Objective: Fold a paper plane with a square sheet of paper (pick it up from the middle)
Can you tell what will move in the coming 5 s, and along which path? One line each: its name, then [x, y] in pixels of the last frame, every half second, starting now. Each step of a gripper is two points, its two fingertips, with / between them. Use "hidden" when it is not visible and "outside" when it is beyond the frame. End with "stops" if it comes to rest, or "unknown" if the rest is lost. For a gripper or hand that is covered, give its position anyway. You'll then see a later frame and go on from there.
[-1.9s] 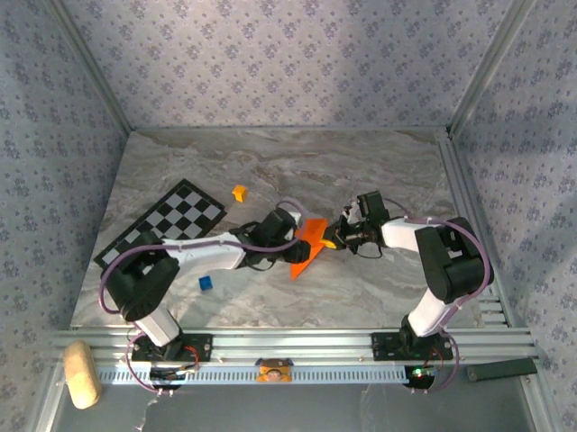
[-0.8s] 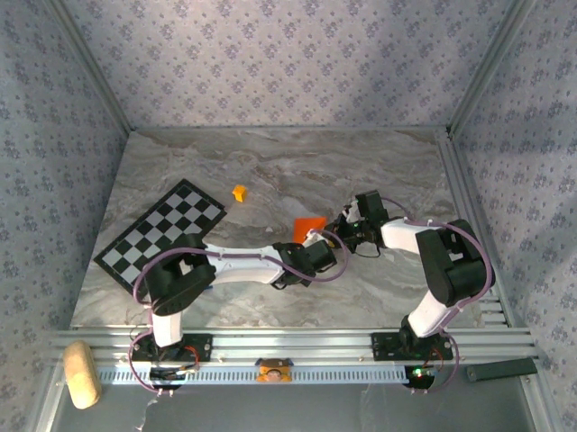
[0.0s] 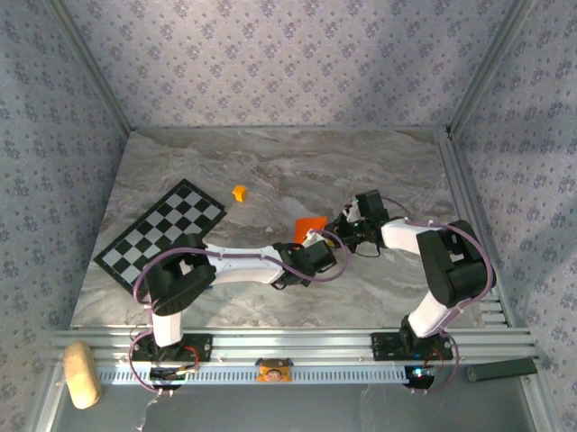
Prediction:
robot's right gripper: [320, 237]/[320, 237] [319, 236]/[320, 237] [336, 223]/[342, 228] [345, 227]/[350, 231] [330, 230]/[333, 232] [320, 241]/[321, 241] [310, 242]/[312, 243] stops

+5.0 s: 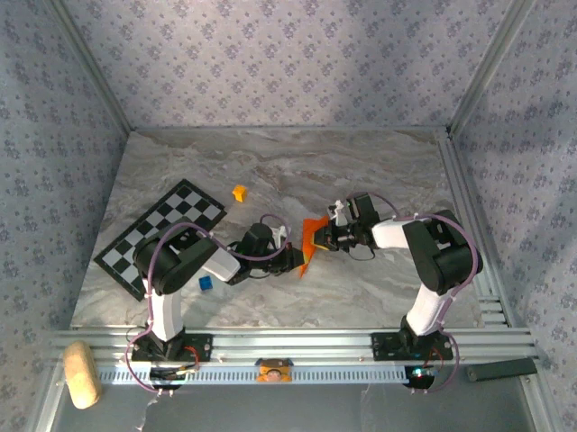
robot's left gripper: [306, 261]/[306, 261] [306, 261]/[306, 261] [306, 261]/[307, 261] [305, 264]/[305, 264] [303, 267]/[303, 267] [303, 267]/[303, 267] [302, 270]/[303, 270] [301, 272]/[301, 272] [301, 273]/[301, 273] [299, 275]/[299, 275] [299, 278]/[299, 278]

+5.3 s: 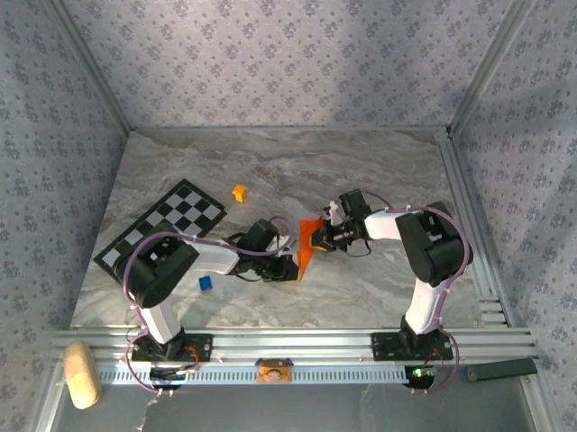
robot's left gripper: [299, 279]/[299, 279] [292, 279]/[293, 279] [315, 253]/[315, 253] [321, 256]/[321, 256] [316, 261]/[316, 261] [312, 265]/[312, 265] [308, 268]/[308, 268] [302, 281]/[302, 281] [305, 252]/[305, 252] [311, 253]/[311, 253] [310, 260]/[310, 260]

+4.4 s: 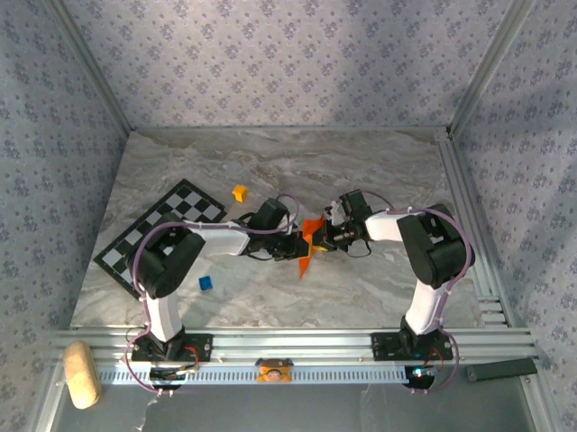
robot's left gripper: [310, 254]/[310, 254] [312, 258]/[312, 258] [307, 264]/[307, 264] stops
robot's right gripper: [312, 245]/[312, 245] [312, 245]/[312, 245] [315, 244]/[315, 244] [310, 239]/[311, 239] [314, 247]/[315, 248] [323, 234]/[324, 235] [329, 226]/[330, 227] [334, 217]/[336, 218] [312, 242]/[313, 242] [325, 228]/[325, 228] [335, 215]/[336, 216]

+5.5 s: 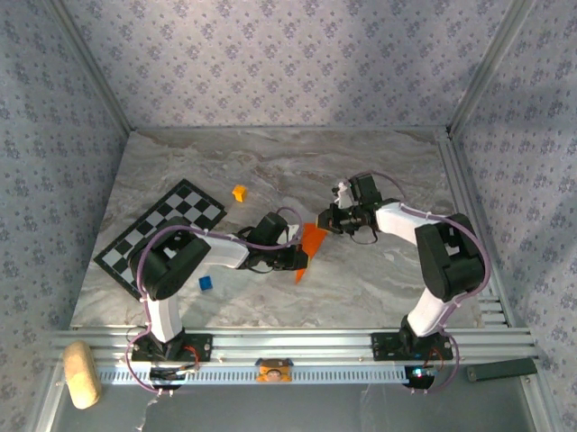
robot's left gripper: [308, 266]/[308, 266] [308, 266]/[308, 266] [315, 256]/[315, 256] [318, 253]/[318, 253] [303, 269]/[304, 269] [293, 281]/[293, 281] [281, 267]/[283, 267] [291, 257]/[296, 256] [296, 258]/[301, 257] [301, 257]/[307, 256] [311, 255]/[311, 255]
robot's right gripper: [316, 225]/[317, 226] [321, 237]/[321, 237] [322, 237]/[322, 237] [322, 237]/[322, 237] [322, 237]/[322, 237] [322, 237]/[322, 237] [320, 236]/[322, 237] [325, 227]/[328, 229] [329, 236]/[332, 238] stops

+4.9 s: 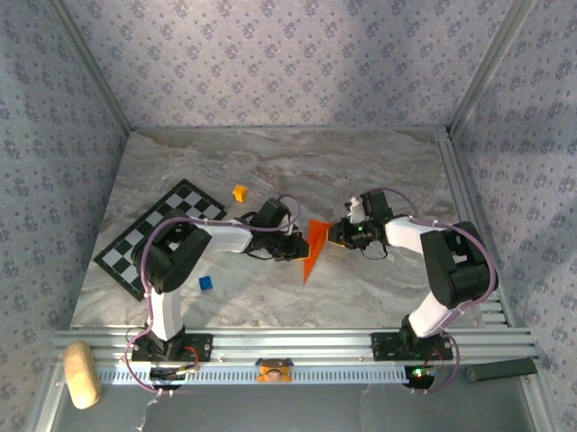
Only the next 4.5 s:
orange folded paper: [316, 244] [310, 240] [290, 236] [289, 237] [289, 238] [291, 238] [292, 240] stops
robot's left gripper: [308, 256]/[310, 256] [304, 249]/[304, 249] [288, 245]/[288, 245] [286, 248]/[286, 248] [285, 250]/[287, 250] [288, 251]/[290, 251] [287, 253]/[290, 254] [288, 253]/[292, 254] [287, 251]/[295, 252] [286, 247]/[296, 247]
robot's right gripper: [327, 238]/[331, 240] [330, 235]/[334, 237] [332, 235]/[336, 237] [331, 234]/[335, 236] [330, 234]/[335, 236] [330, 235]/[335, 237] [330, 235]/[335, 237] [330, 235]/[335, 237] [334, 232]/[338, 234] [340, 229]/[345, 231]

